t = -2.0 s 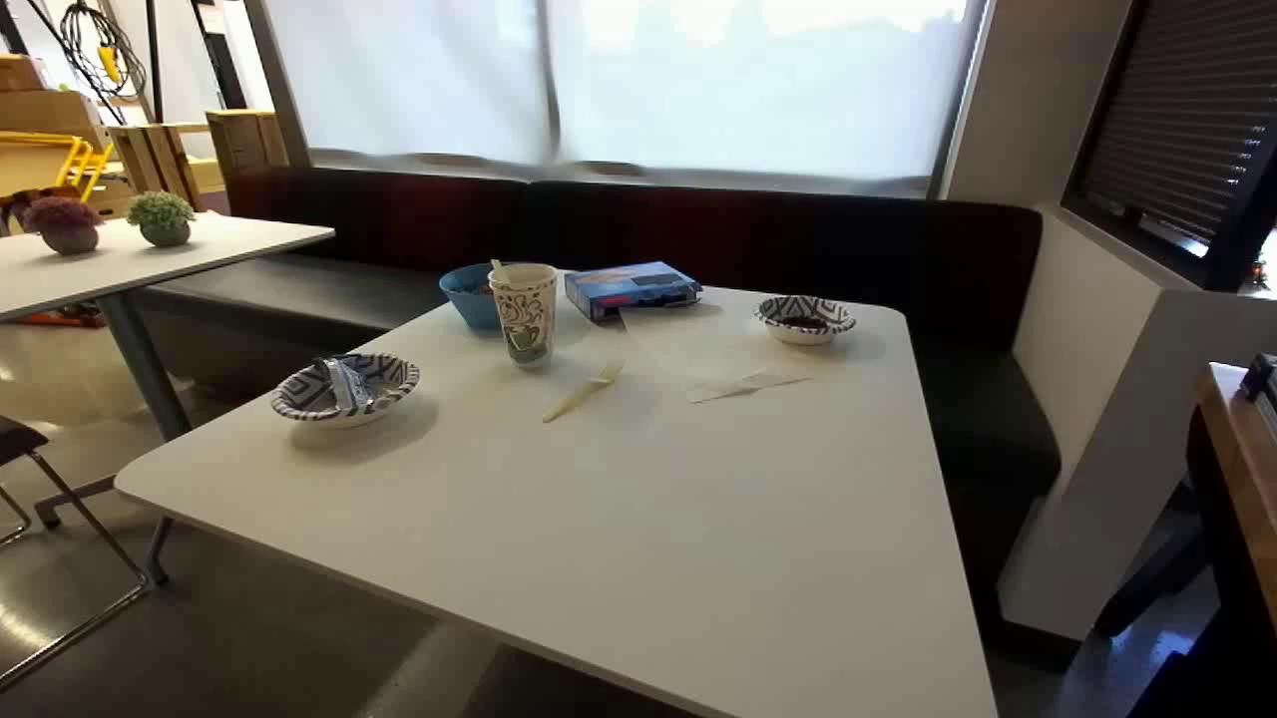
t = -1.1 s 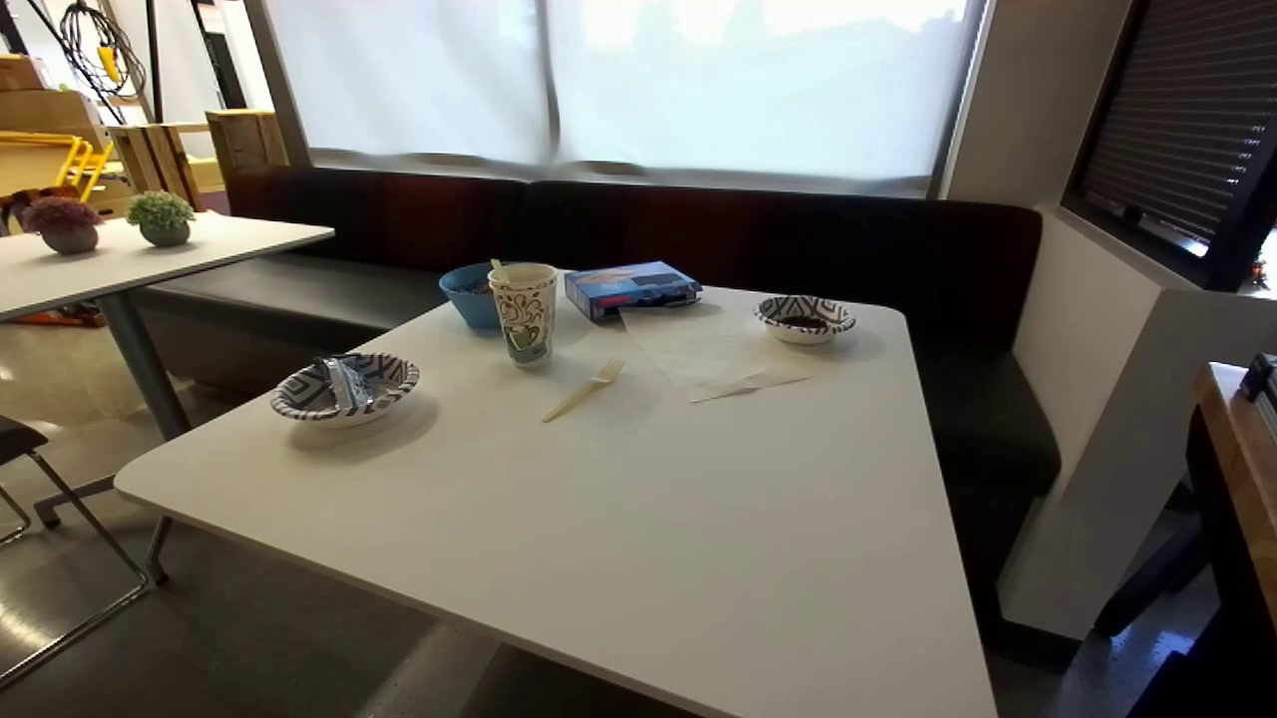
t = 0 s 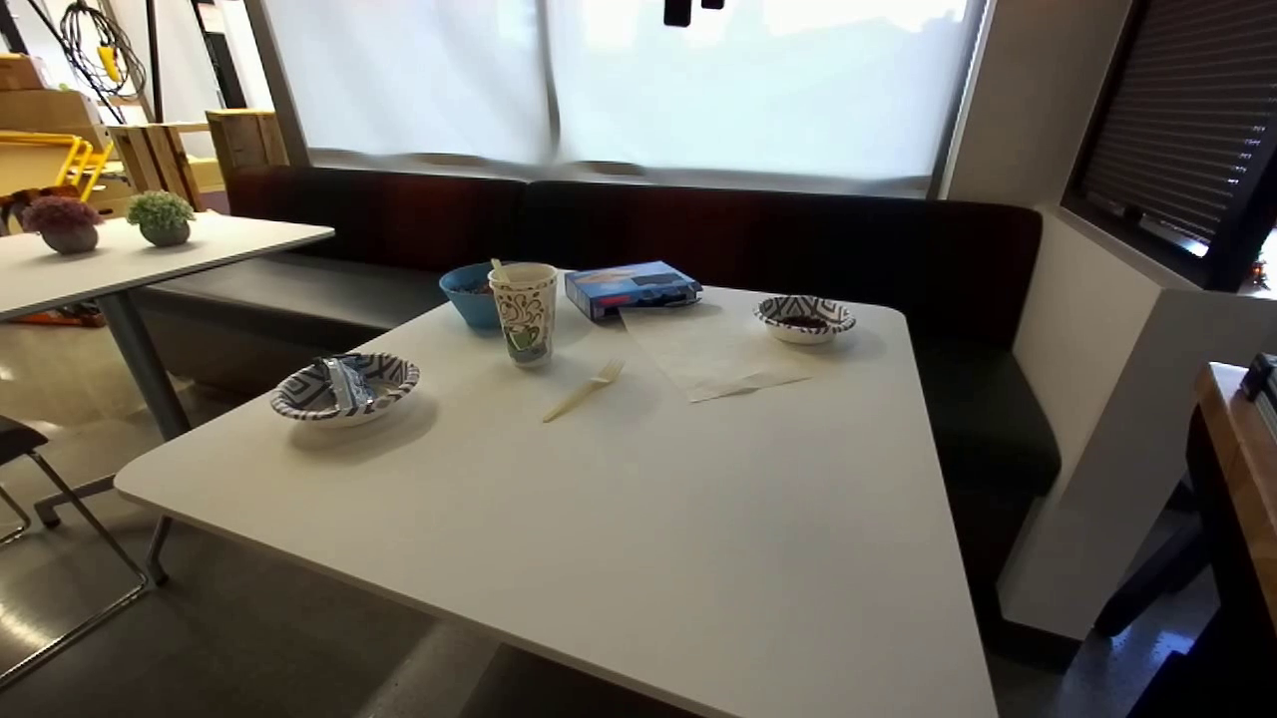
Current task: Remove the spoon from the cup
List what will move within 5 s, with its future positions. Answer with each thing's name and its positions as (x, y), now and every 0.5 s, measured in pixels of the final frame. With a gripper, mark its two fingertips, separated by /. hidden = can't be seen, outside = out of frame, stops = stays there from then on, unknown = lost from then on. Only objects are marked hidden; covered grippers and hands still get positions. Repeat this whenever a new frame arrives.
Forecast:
gripper: (712, 9)/(681, 26) (649, 45)/(619, 85) (601, 78)/(571, 121) (601, 77)/(570, 119) (566, 106)/(536, 147) (540, 154)/(502, 193) (531, 194)/(489, 235) (525, 220)/(491, 253) (525, 229)/(491, 264) (520, 242)/(488, 274) (516, 248)/(490, 275)

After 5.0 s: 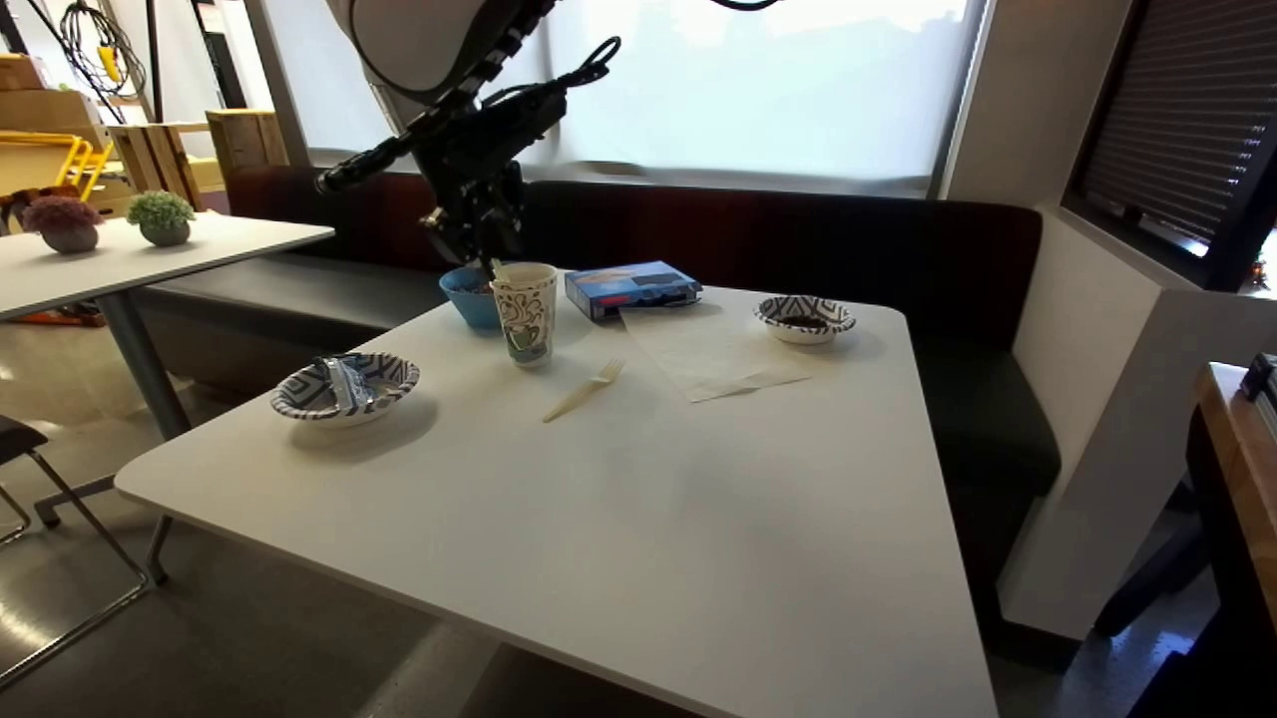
cream plastic spoon: (515, 309) (517, 309) (518, 307) (510, 289) (506, 259) (531, 236) (573, 221) (619, 219) (665, 219) (707, 221) (691, 251)
gripper: (516, 248)/(490, 275) (513, 258)/(499, 272) (509, 265)/(505, 269) (498, 244)/(496, 246) (485, 213)/(483, 215) (506, 185)/(503, 187) (549, 169)/(547, 171) (642, 205)/(640, 207) (692, 200)/(691, 203) (688, 196)/(687, 199) (672, 236)/(671, 239)

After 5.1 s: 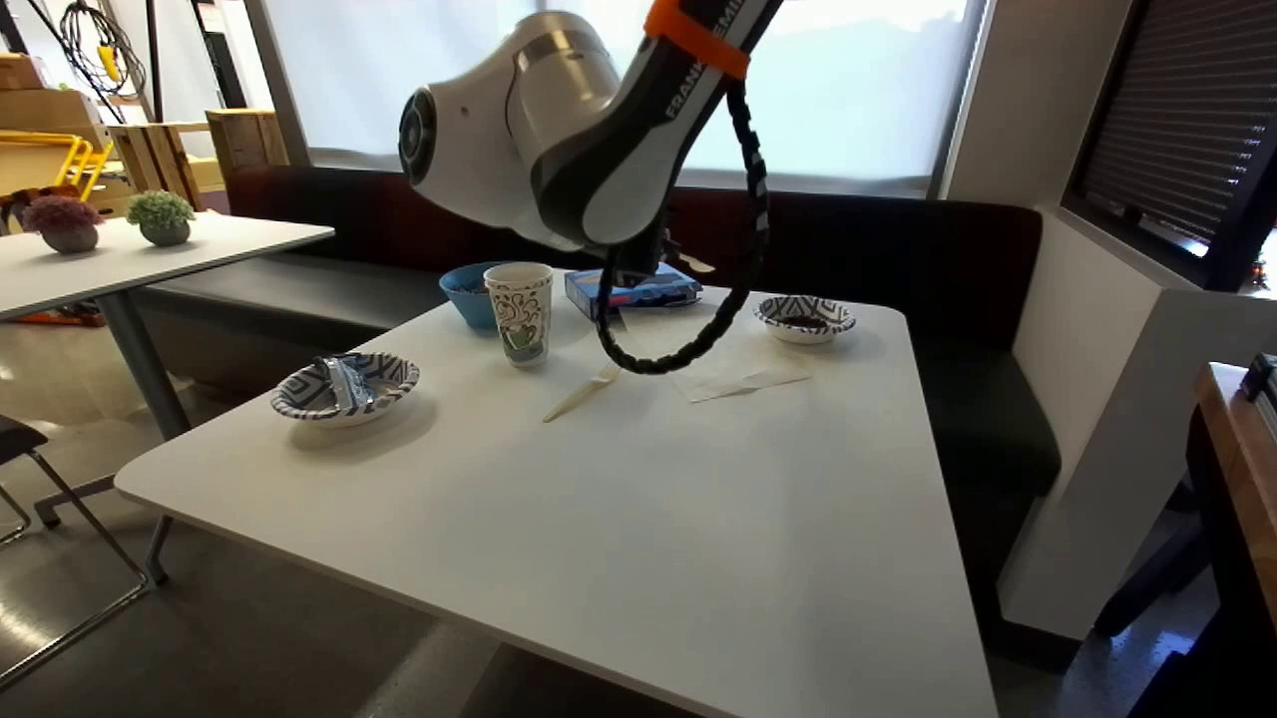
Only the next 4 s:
cream plastic spoon: (686, 259) hidden hidden hidden hidden hidden hidden hidden (657, 335)
gripper: (671, 249)/(671, 252) (674, 280)/(674, 283) (656, 302)/(656, 305) (646, 310)/(647, 317) (643, 303)/(644, 327) (641, 291)/(643, 342) (639, 281)/(643, 345) (669, 222)/(666, 294) (692, 154)/(677, 217)

